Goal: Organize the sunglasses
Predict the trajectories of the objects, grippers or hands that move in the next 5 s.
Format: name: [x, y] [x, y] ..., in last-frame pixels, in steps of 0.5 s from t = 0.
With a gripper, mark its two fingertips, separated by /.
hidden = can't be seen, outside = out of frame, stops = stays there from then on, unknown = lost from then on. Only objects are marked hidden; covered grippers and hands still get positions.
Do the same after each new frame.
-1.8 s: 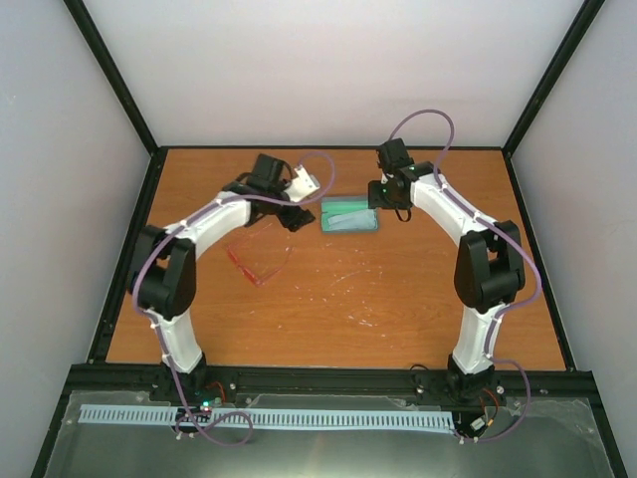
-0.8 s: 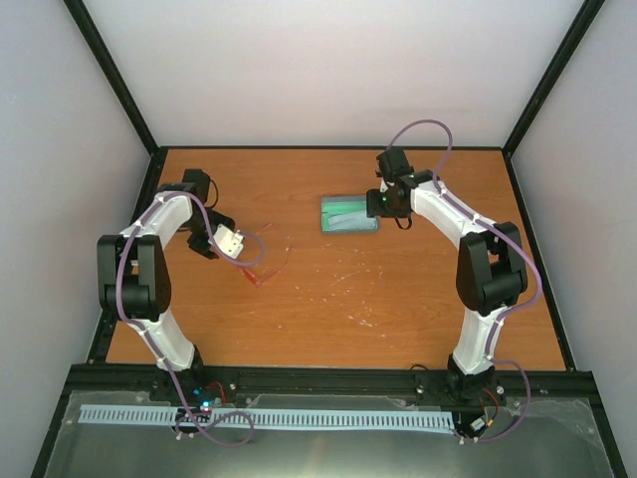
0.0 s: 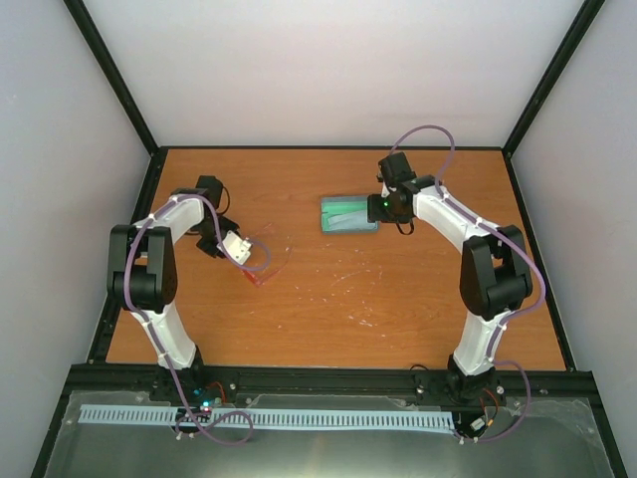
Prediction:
red translucent sunglasses: [253, 263] [253, 259] [271, 227] [293, 214] [304, 212] [308, 209] [311, 207] [308, 207] [302, 201] [320, 198] [316, 204]
robot's left gripper: [235, 248]/[229, 256] [232, 257]/[230, 260] [251, 232]/[251, 233] [292, 205]/[292, 206] [305, 198]/[305, 199] [308, 196]/[308, 197] [310, 195]/[311, 196] [311, 192]/[311, 193] [307, 179]/[312, 200] [282, 137]/[285, 144] [294, 149]/[296, 155]
robot's right gripper: [369, 215]/[389, 215] [369, 216]/[389, 217] [372, 197]/[390, 201] [349, 170]/[357, 180] [318, 186]/[322, 195] [313, 198]/[316, 208] [309, 204]/[310, 211] [307, 209]/[308, 210] [305, 206]/[305, 207] [323, 201]/[324, 201] [319, 207]/[319, 208]

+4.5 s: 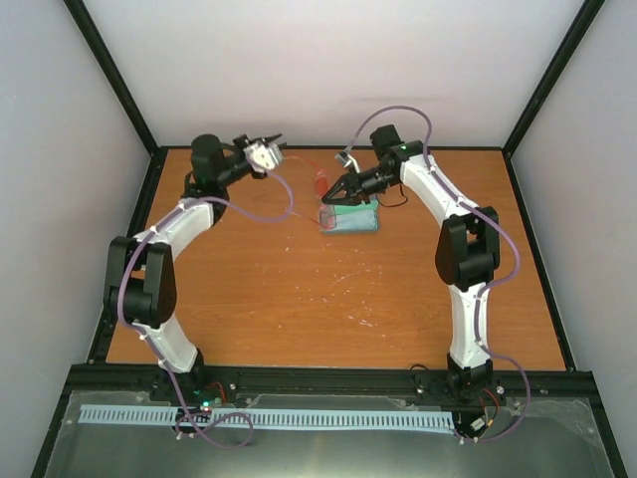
red translucent sunglasses: [320, 198] [316, 204] [313, 199] [315, 185] [326, 161] [321, 180] [324, 197] [344, 202] [365, 211] stops
robot's left gripper: [281, 136]/[285, 143] [294, 149]/[296, 155] [306, 172]/[307, 178] [309, 180]/[311, 188] [283, 174]/[285, 178] [317, 195]/[318, 200] [321, 185]/[322, 191] [312, 154]/[316, 161] [312, 180]/[314, 184] [322, 192]/[325, 197] [323, 202]/[325, 206]
robot's right gripper: [323, 202]/[323, 202] [319, 207]/[319, 208] [315, 198]/[316, 198] [318, 185]/[318, 185] [334, 170]/[334, 170] [321, 173]/[322, 174] [323, 201]/[323, 201] [342, 209]/[343, 209] [367, 212]/[368, 213] stops

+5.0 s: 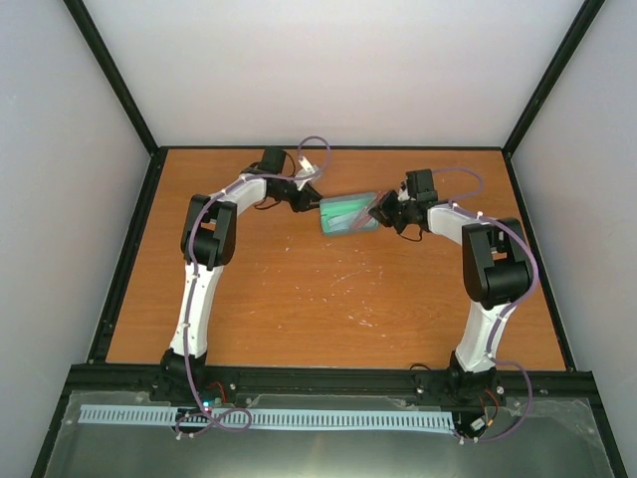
red translucent sunglasses: [366, 212] [362, 217] [358, 221] [355, 222] [351, 216] [347, 198] [342, 183] [330, 185] [333, 196] [360, 208] [356, 215]
grey glasses case with green lining: [349, 214] [344, 221] [339, 228] stops
robot's left gripper: [323, 200]/[325, 205] [328, 212]/[330, 216] [330, 215]/[333, 219] [330, 216]/[333, 220] [329, 214]/[330, 217] [322, 160]/[323, 162] [312, 156]/[313, 157] [333, 166]/[334, 168] [336, 160]/[337, 168] [308, 156]/[311, 160] [313, 177]/[316, 180]
robot's right gripper: [371, 212]/[371, 213] [366, 213]/[367, 213] [363, 225]/[364, 226] [354, 220]/[355, 220] [350, 217]/[350, 217] [348, 199]/[348, 199] [343, 180]/[343, 180] [333, 185]/[333, 185] [334, 197]/[334, 197] [362, 209]/[362, 210] [361, 217]/[361, 218]

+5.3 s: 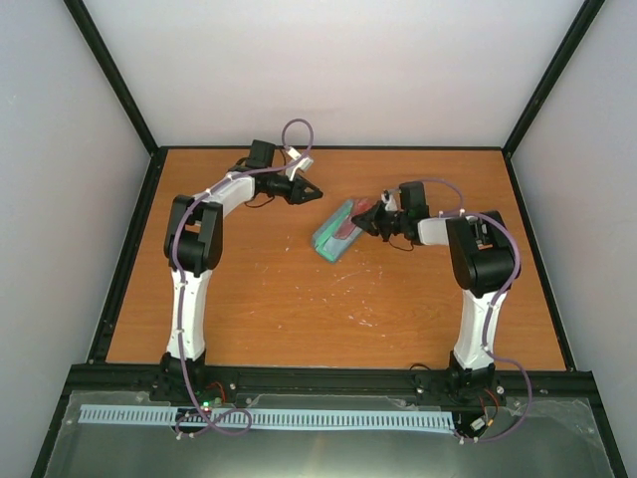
red translucent sunglasses: [353, 219] [345, 230] [344, 231] [342, 230] [342, 231] [345, 233] [345, 234] [346, 235] [348, 237] hidden hidden
robot's left gripper: [318, 192]/[321, 195] [320, 195]/[323, 198] [322, 198]/[325, 201] [322, 198]/[325, 201] [323, 198]/[326, 201] [324, 199]/[327, 202] [327, 203]/[329, 205] [329, 209]/[331, 211] [336, 214]/[338, 216] [344, 217]/[346, 220] [349, 223]/[351, 228]
robot's right gripper: [352, 220]/[353, 221] [344, 232]/[344, 232] [344, 236]/[344, 237] [341, 232]/[342, 233] [340, 229]/[345, 236] [343, 229]/[351, 236] [352, 224]/[356, 227] [365, 229]/[365, 229] [362, 231]/[362, 231] [361, 230]/[361, 230] [357, 231]/[358, 231]

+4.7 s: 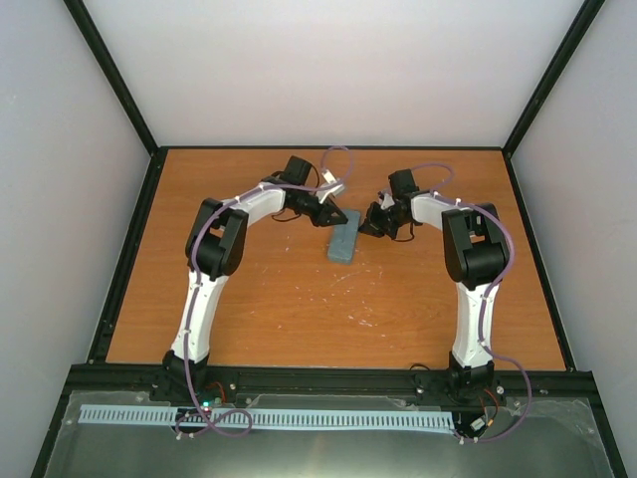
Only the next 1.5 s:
robot's left gripper: [346, 220]/[348, 223] [339, 208]/[348, 223] [225, 163]/[254, 175] [186, 204]/[222, 207]
robot's right gripper: [360, 230]/[360, 230] [361, 221]/[372, 228] [416, 197]/[442, 203] [433, 197]/[468, 206]

